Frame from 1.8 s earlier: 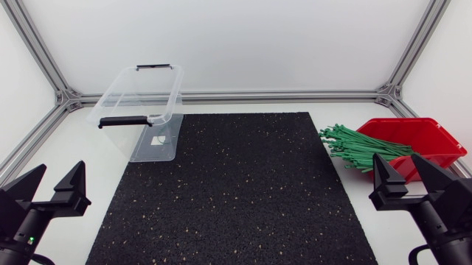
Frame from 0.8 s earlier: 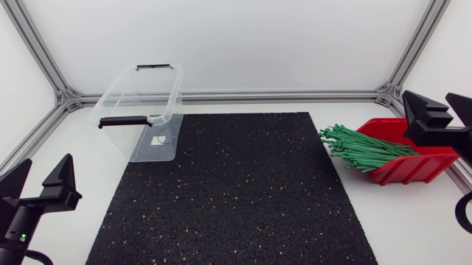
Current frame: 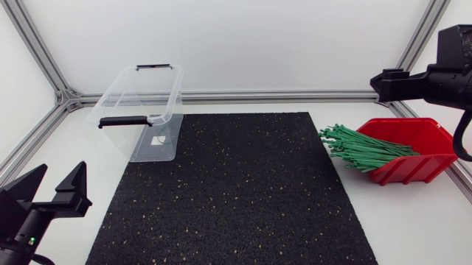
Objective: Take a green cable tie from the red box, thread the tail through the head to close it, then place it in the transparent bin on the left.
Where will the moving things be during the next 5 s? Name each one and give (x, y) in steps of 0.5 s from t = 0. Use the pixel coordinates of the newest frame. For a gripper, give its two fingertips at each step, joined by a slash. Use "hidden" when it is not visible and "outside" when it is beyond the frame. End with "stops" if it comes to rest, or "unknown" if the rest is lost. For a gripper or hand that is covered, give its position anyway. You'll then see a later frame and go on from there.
green cable tie: (362, 142) (362, 142) (362, 142) (362, 142) (362, 142) (362, 142) (362, 142) (361, 141) (360, 141) (354, 133) (346, 114)
robot's right gripper: (368, 82)/(409, 79) (350, 98)/(384, 91) (352, 105)/(386, 85) (361, 122)/(379, 101) (343, 137)/(348, 114) (334, 138)/(334, 125) (328, 140)/(327, 133) (328, 141)/(328, 139) (328, 135)/(328, 134) (328, 124)/(328, 123) (328, 89)/(327, 87)

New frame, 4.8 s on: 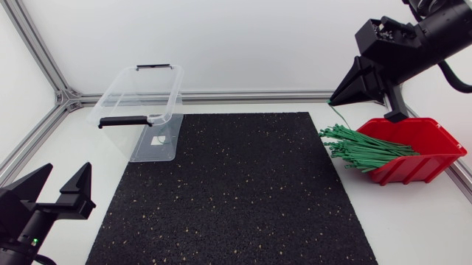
green cable tie: (347, 125) (345, 96) (325, 131) (305, 163) (288, 178) (277, 185) (275, 191) stops
robot's left gripper: (53, 165)/(95, 164) (55, 165)/(95, 164) (55, 165)/(95, 164) (56, 165)/(97, 165) (58, 164)/(99, 165) (55, 164)/(97, 166) (61, 163)/(102, 167) (72, 161)/(109, 165) (103, 137)/(133, 151) (156, 150)/(173, 176) (174, 154)/(186, 185)
robot's right gripper: (328, 107)/(328, 105) (324, 68)/(324, 66) (315, 111)/(315, 108) (263, 145)/(263, 144) (240, 166)/(240, 165) (228, 173)/(228, 170) (226, 186)/(229, 158) (248, 198)/(250, 166) (260, 199)/(261, 167) (258, 203)/(258, 171) (243, 204)/(242, 176)

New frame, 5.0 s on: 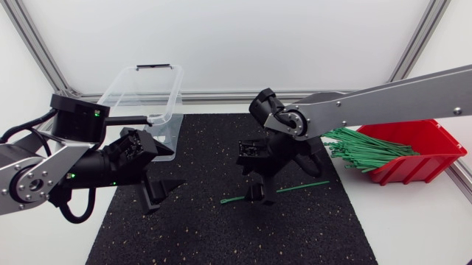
green cable tie: (275, 191) (275, 191) (275, 191) (276, 192) (276, 194) (277, 194) (277, 194) (277, 194) (279, 193) (285, 184) (284, 151)
robot's left gripper: (174, 154)/(186, 185) (177, 156)/(188, 187) (176, 158)/(186, 189) (175, 157)/(186, 187) (176, 155)/(187, 185) (176, 155)/(187, 185) (176, 157)/(187, 188) (176, 157)/(187, 187) (176, 157)/(187, 187) (176, 155)/(188, 184) (186, 127)/(203, 154)
robot's right gripper: (243, 204)/(242, 176) (241, 210)/(239, 188) (240, 204)/(239, 193) (241, 203)/(240, 198) (243, 208)/(243, 206) (242, 209)/(240, 199) (239, 213)/(237, 200) (238, 212)/(237, 205) (237, 210)/(237, 209) (243, 193)/(243, 193) (245, 137)/(245, 137)

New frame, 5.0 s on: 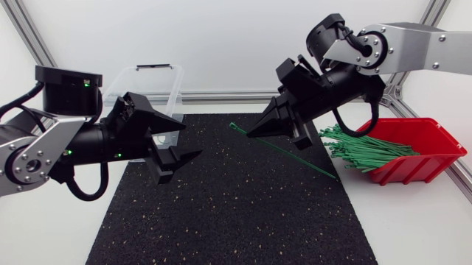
green cable tie: (284, 151) (284, 135) (278, 137) (269, 134) (260, 132) (259, 138) (255, 139) (254, 139) (251, 141) stops
robot's left gripper: (186, 127)/(203, 154) (203, 97)/(223, 115) (223, 97)/(234, 112) (229, 97)/(237, 109) (236, 97)/(243, 109) (229, 94)/(236, 104) (231, 99)/(237, 108) (232, 97)/(237, 103) (234, 98)/(237, 102) (236, 99)/(238, 101) (237, 97)/(238, 98)
robot's right gripper: (245, 137)/(245, 137) (250, 108)/(250, 108) (251, 108)/(251, 108) (246, 106)/(246, 106) (239, 100)/(239, 100) (238, 108)/(238, 108) (236, 107)/(236, 107) stops

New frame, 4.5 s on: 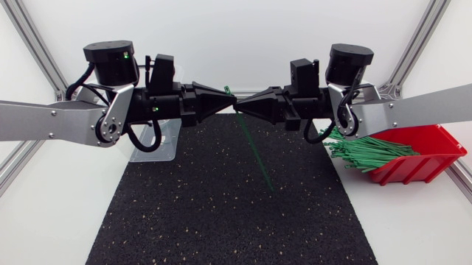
green cable tie: (250, 138) (249, 138) (248, 138) (248, 139) (249, 140) (249, 140) (249, 140) (249, 141) (246, 135) (231, 123) (217, 119)
robot's left gripper: (236, 99)/(238, 101) (237, 97)/(238, 98) (237, 96)/(237, 96) (236, 95)/(236, 95) (234, 91)/(237, 95) (234, 94)/(239, 99) (234, 96)/(239, 100) (238, 98)/(239, 99) (240, 94)/(240, 94) (224, 78)/(224, 78) (216, 79)/(216, 79)
robot's right gripper: (232, 107)/(232, 107) (232, 107)/(232, 107) (229, 112)/(229, 109) (228, 114)/(228, 113) (228, 114)/(228, 114) (229, 113)/(229, 113) (229, 112)/(229, 112) (230, 112)/(230, 112) (230, 111)/(230, 108) (237, 130)/(244, 116) (247, 135)/(263, 109)

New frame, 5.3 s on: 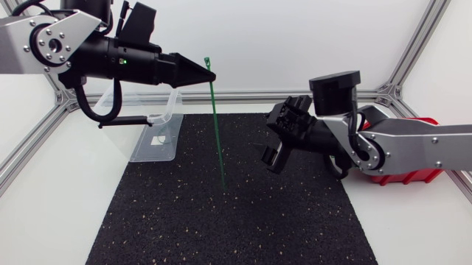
green cable tie: (215, 124) (221, 137) (226, 135) (225, 139) (225, 142) (224, 146) (220, 151) (216, 155) (212, 159) (209, 163) (206, 161)
robot's left gripper: (216, 80)/(216, 80) (228, 91)/(228, 91) (234, 86)/(234, 86) (234, 86)/(234, 86) (236, 95)/(236, 95) (239, 99)/(239, 99) (238, 103)/(238, 103) (236, 108)/(236, 108) (231, 112)/(231, 112) (226, 113)/(226, 113) (221, 110)/(221, 110)
robot's right gripper: (251, 146)/(266, 116) (259, 151)/(269, 117) (241, 163)/(240, 130) (231, 176)/(223, 148) (220, 174)/(211, 147) (216, 182)/(206, 158) (211, 179)/(205, 167) (201, 176)/(199, 167) (197, 175)/(196, 167) (189, 177)/(188, 169) (185, 187)/(183, 180)

